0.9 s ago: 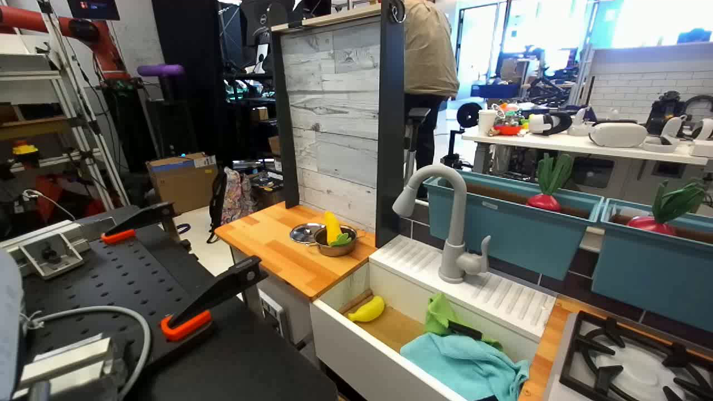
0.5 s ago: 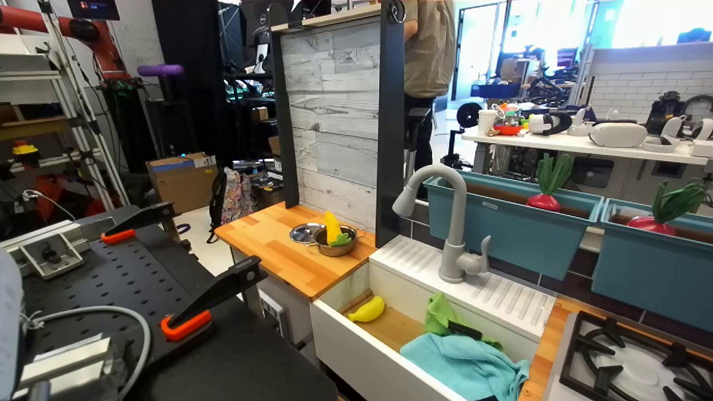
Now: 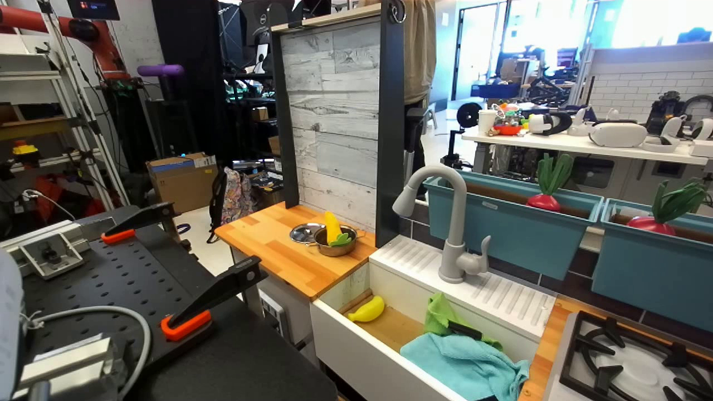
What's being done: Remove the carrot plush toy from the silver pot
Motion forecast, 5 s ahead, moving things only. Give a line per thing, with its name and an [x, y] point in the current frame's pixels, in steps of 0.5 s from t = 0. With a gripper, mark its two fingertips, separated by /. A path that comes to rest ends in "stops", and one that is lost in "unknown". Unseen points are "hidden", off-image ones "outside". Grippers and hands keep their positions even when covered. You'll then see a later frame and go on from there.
gripper: outside outside outside [306, 114]/[262, 98] [334, 182]/[296, 165] [355, 227]/[320, 214] [357, 225]/[322, 211] [348, 231]/[311, 221] [341, 229]/[302, 226] [343, 220]/[307, 219] [344, 227]/[308, 225]

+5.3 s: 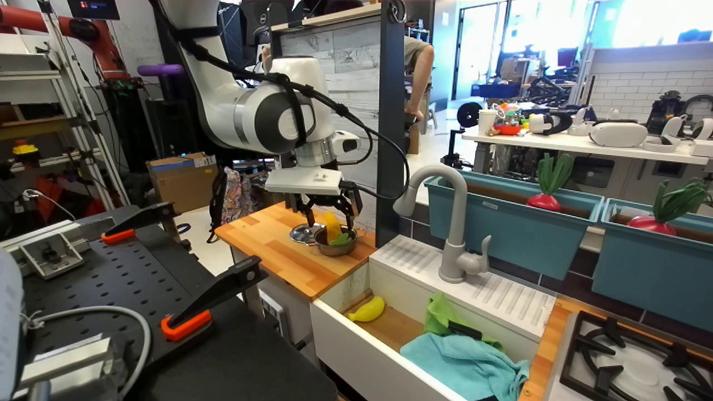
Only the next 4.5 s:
carrot plush toy: [335, 231] [336, 230] [338, 229] [340, 229] [339, 228] [331, 224] [308, 215] [290, 212] [282, 220] [275, 228]
gripper: [348, 228]/[313, 226] [347, 231]/[323, 229] [351, 235]/[327, 233] [353, 237]/[336, 236] [347, 238]/[343, 238] [338, 235]/[335, 235] [312, 216]/[308, 216] [287, 204]/[283, 204] [275, 215]/[272, 216] [282, 224]/[268, 225]

